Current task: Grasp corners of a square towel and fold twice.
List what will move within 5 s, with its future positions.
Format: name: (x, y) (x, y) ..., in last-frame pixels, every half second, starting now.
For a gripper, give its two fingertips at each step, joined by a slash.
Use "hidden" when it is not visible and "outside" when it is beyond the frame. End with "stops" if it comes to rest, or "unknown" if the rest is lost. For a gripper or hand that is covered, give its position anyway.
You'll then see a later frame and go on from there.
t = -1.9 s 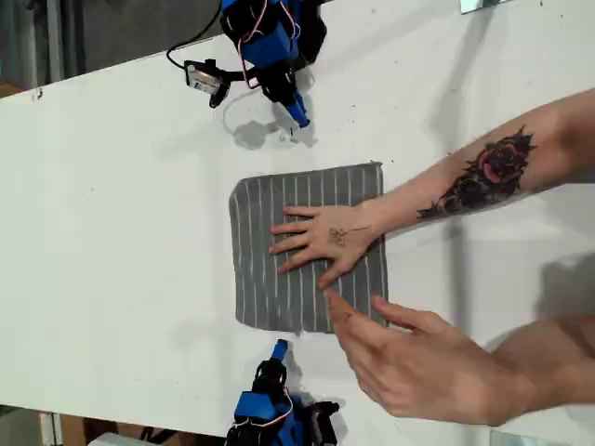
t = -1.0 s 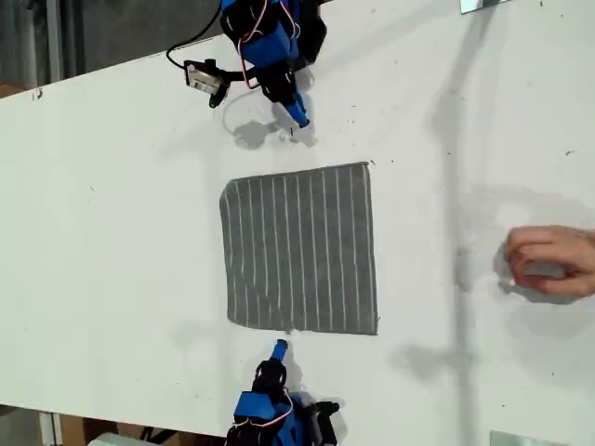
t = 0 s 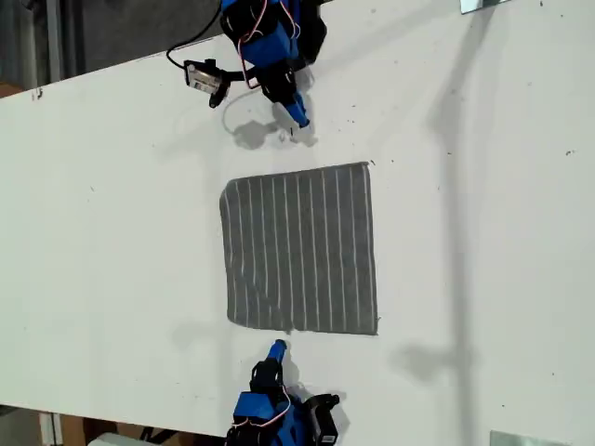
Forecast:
robot's left gripper: (283, 342)/(283, 342) (293, 342)/(293, 342) (290, 341)/(289, 339) (288, 340)/(285, 335) (288, 340)/(284, 334) (288, 340)/(285, 334) (288, 340)/(285, 334) (295, 338)/(291, 332) (300, 343)/(299, 336) (353, 329)/(356, 318) (367, 316)/(372, 303)
robot's right gripper: (300, 120)/(299, 111) (282, 120)/(284, 111) (293, 142)/(290, 130) (341, 181)/(328, 164) (343, 175)/(328, 158) (344, 171)/(323, 149) (345, 166)/(327, 146) (352, 169)/(351, 169) stops

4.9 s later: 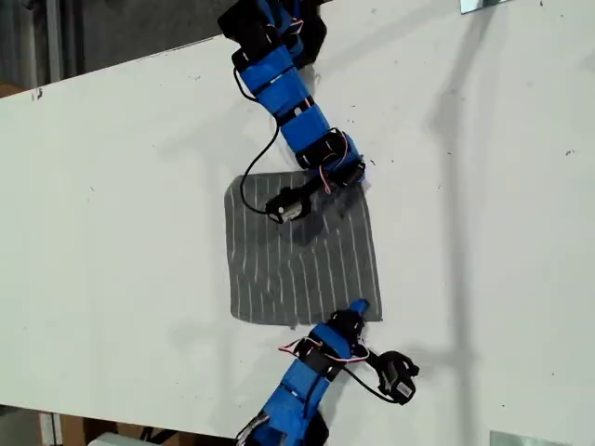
gray striped towel: (302, 247) (304, 248) (306, 249) (305, 249) (278, 250) (268, 251) stops
robot's left gripper: (365, 315)/(370, 303) (373, 320)/(375, 314) (387, 311)/(387, 311) (370, 298)/(370, 298) (300, 310)/(300, 310) (246, 326)/(246, 326) (245, 327)/(245, 327) (276, 322)/(276, 322) (281, 323)/(281, 323) (283, 325)/(283, 323) (281, 333)/(282, 319)
robot's right gripper: (352, 169)/(352, 169) (353, 169)/(353, 168) (354, 168)/(353, 168) (334, 171)/(334, 171) (270, 185)/(270, 185) (218, 187)/(218, 187) (224, 188)/(224, 188) (251, 175)/(251, 175) (262, 178)/(261, 178) (270, 178)/(267, 173) (257, 169)/(241, 141)

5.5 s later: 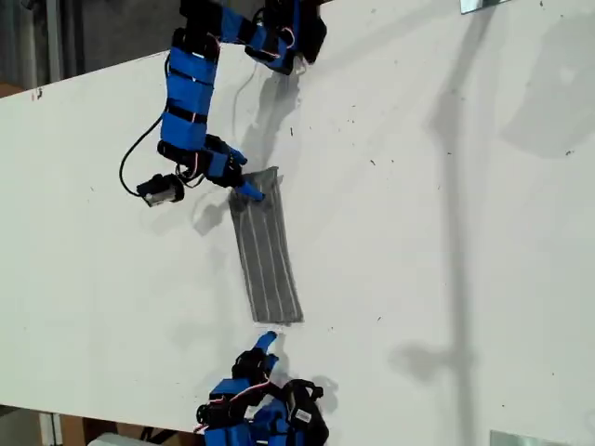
gray striped towel: (265, 247) (261, 233) (249, 202) (241, 186) (244, 207) (243, 220) (242, 223) stops
robot's left gripper: (273, 348)/(274, 334) (272, 352)/(270, 340) (267, 348)/(265, 337) (251, 350)/(247, 341) (251, 350)/(247, 341) (251, 350)/(247, 341) (251, 350)/(247, 341) (251, 350)/(247, 341) (252, 349)/(248, 341) (286, 341)/(285, 336) (289, 341)/(291, 337)
robot's right gripper: (244, 167)/(230, 138) (248, 164)/(240, 148) (246, 127)/(246, 127) (232, 134)/(232, 133) (222, 184)/(222, 183) (226, 225)/(226, 225) (220, 233)/(214, 218) (210, 210)/(206, 196) (260, 144)/(260, 133) (278, 131)/(282, 117) (281, 121)/(285, 107)

